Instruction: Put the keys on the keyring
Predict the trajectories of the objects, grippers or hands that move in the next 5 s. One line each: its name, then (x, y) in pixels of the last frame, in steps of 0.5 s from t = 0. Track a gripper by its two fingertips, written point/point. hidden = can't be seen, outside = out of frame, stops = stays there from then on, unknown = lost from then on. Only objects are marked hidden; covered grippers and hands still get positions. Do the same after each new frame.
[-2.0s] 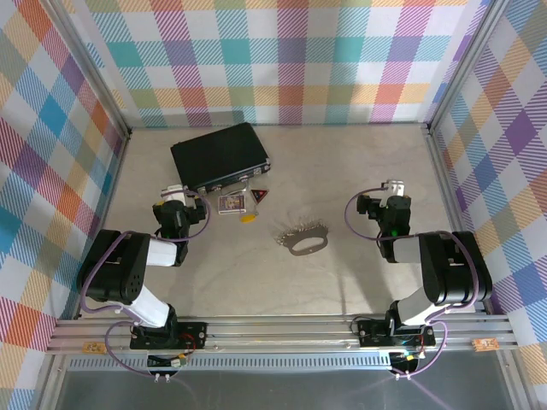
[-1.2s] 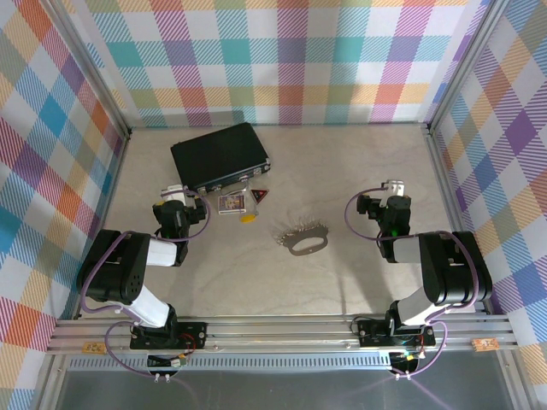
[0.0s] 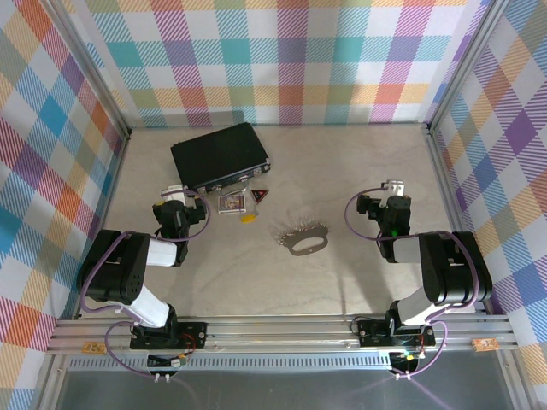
robot's left gripper: (166, 202)/(195, 197) (166, 202)/(195, 197) (166, 202)/(195, 197) (166, 202)/(195, 197) (166, 202)/(195, 197) (166, 202)/(195, 197) (166, 202)/(195, 197) (163, 200)/(193, 194) (174, 191)/(203, 184) (231, 211)/(255, 211) (253, 226)/(272, 228)
robot's right gripper: (366, 193)/(395, 196) (366, 193)/(395, 196) (366, 193)/(395, 196) (366, 193)/(395, 196) (366, 193)/(395, 196) (366, 193)/(395, 196) (366, 193)/(395, 196) (366, 192)/(395, 193) (374, 181)/(403, 191) (333, 221)/(362, 222) (328, 233)/(354, 234)

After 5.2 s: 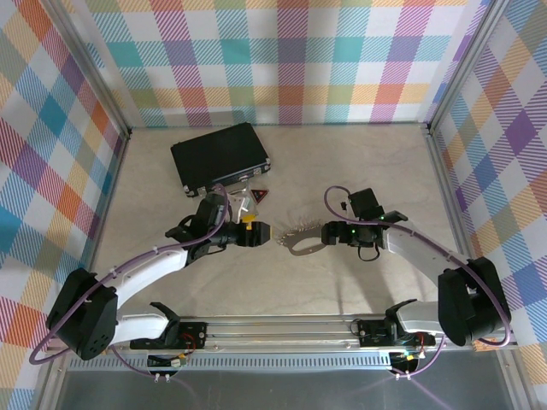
metal key holder plate with rings: (304, 239) (304, 239) (304, 239) (304, 239) (304, 239) (304, 239) (304, 239) (304, 239) (305, 239) (303, 239) (294, 247)
robot's left gripper: (253, 229)/(271, 231) (249, 220)/(264, 220) (259, 214)/(271, 215) (264, 206)/(274, 207) (266, 204)/(276, 205) (267, 203)/(276, 205) (267, 202)/(276, 204) (266, 201)/(276, 203) (266, 201)/(276, 202) (264, 199)/(274, 201) (256, 201)/(265, 205)
robot's right gripper: (326, 237)/(351, 238) (322, 234)/(347, 235) (322, 231)/(341, 230) (324, 231)/(334, 230) (325, 227)/(333, 227) (326, 228)/(332, 228) (328, 229)/(332, 228) (328, 227)/(331, 227) (329, 228)/(330, 228) (329, 225)/(329, 225) (305, 223)/(305, 223)

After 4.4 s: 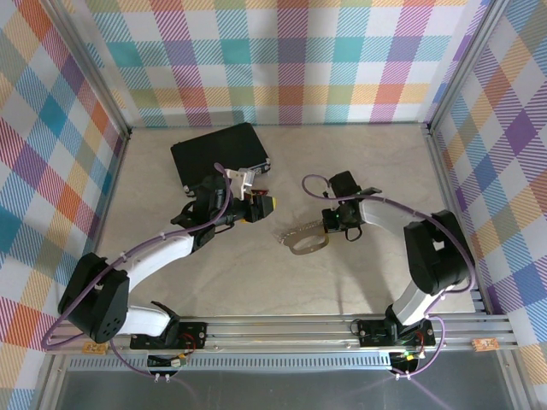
metal key holder plate with rings: (304, 237) (295, 245) (287, 253) (283, 253) (289, 244) (292, 235) (290, 231) (291, 234) (287, 236) (289, 240) (295, 252)
robot's left gripper: (265, 199)/(275, 201) (258, 201)/(267, 204) (256, 210)/(262, 217) (268, 233)/(271, 248) (268, 226)/(282, 257) (277, 221)/(294, 245) (287, 225)/(292, 231) (287, 229)/(287, 229) (283, 233)/(284, 233) (283, 236)/(284, 238) (273, 236)/(278, 254)
robot's right gripper: (330, 227)/(330, 227) (310, 223)/(310, 223) (297, 230)/(297, 230) (298, 237)/(298, 237) (305, 209)/(305, 209) (303, 212)/(303, 212) (302, 211)/(302, 211) (300, 213)/(300, 213) (292, 215)/(292, 215) (291, 215)/(291, 215) (294, 233)/(294, 233)

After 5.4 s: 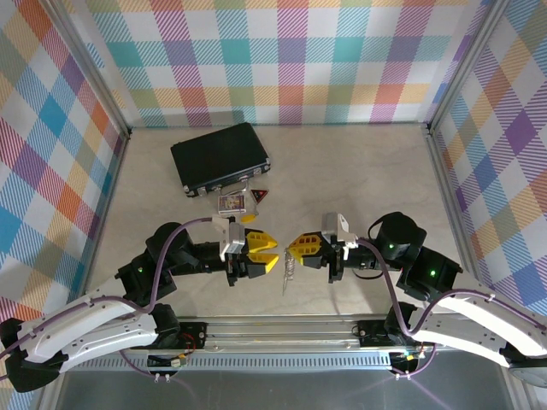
metal key holder plate with rings: (288, 270) (284, 278) (286, 279) (285, 278) (287, 274) (282, 272) (276, 271) (279, 275) stops
robot's left gripper: (277, 245)/(278, 257) (280, 255)/(280, 262) (284, 254)/(284, 261) (285, 258)/(285, 258) (282, 255)/(282, 256) (279, 249)/(279, 250) (277, 252)/(277, 253) (277, 254)/(277, 255) (277, 256)/(277, 256) (268, 249)/(270, 263) (277, 248)/(277, 263)
robot's right gripper: (290, 249)/(290, 249) (288, 256)/(288, 256) (287, 256)/(287, 256) (287, 257)/(287, 257) (298, 265)/(299, 244) (289, 262)/(290, 251) (291, 264)/(292, 253) (283, 266)/(284, 252) (279, 258)/(279, 258) (287, 261)/(287, 261) (286, 261)/(286, 261)

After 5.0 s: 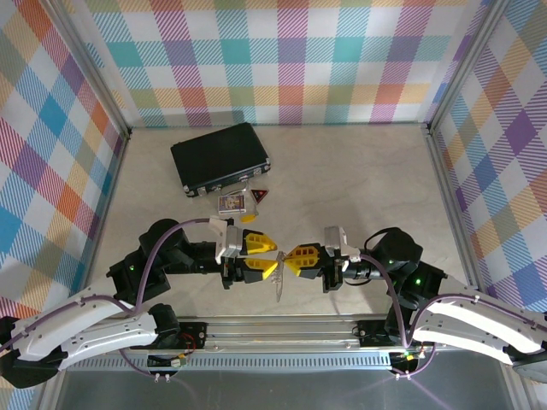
metal key holder plate with rings: (279, 276) (277, 278) (282, 278) (282, 274) (287, 274) (288, 274) (289, 276) (292, 283) (287, 281) (287, 282) (282, 279)
robot's left gripper: (277, 248)/(277, 263) (280, 254)/(280, 260) (282, 256)/(282, 257) (281, 254)/(282, 255) (283, 255)/(283, 256) (283, 255)/(283, 256) (280, 248)/(281, 259) (284, 251)/(284, 263) (286, 253)/(286, 263) (284, 254)/(285, 262) (282, 258)/(282, 259)
robot's right gripper: (286, 261)/(286, 261) (285, 260)/(285, 260) (285, 260)/(285, 260) (292, 261)/(294, 249) (289, 260)/(290, 253) (288, 257)/(288, 257) (295, 262)/(295, 262) (293, 265)/(293, 265) (291, 264)/(291, 264) (289, 263)/(289, 263) (287, 262)/(287, 262)

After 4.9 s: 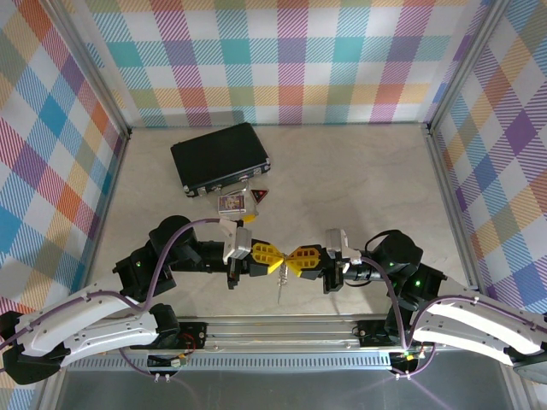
metal key holder plate with rings: (282, 278) (284, 279) (276, 267) (270, 259) (265, 260) (259, 262) (253, 264) stops
robot's left gripper: (283, 258)/(283, 259) (281, 254)/(281, 254) (271, 245)/(271, 246) (265, 245)/(265, 245) (264, 247)/(264, 247) (254, 248)/(254, 248) (248, 242)/(248, 242) stops
robot's right gripper: (287, 262)/(287, 262) (285, 265)/(286, 254) (279, 262)/(285, 231) (279, 227)/(298, 201) (286, 205)/(310, 195) (272, 200)/(295, 196) (258, 201)/(276, 199) (249, 209)/(263, 207) (250, 214)/(260, 212) stops

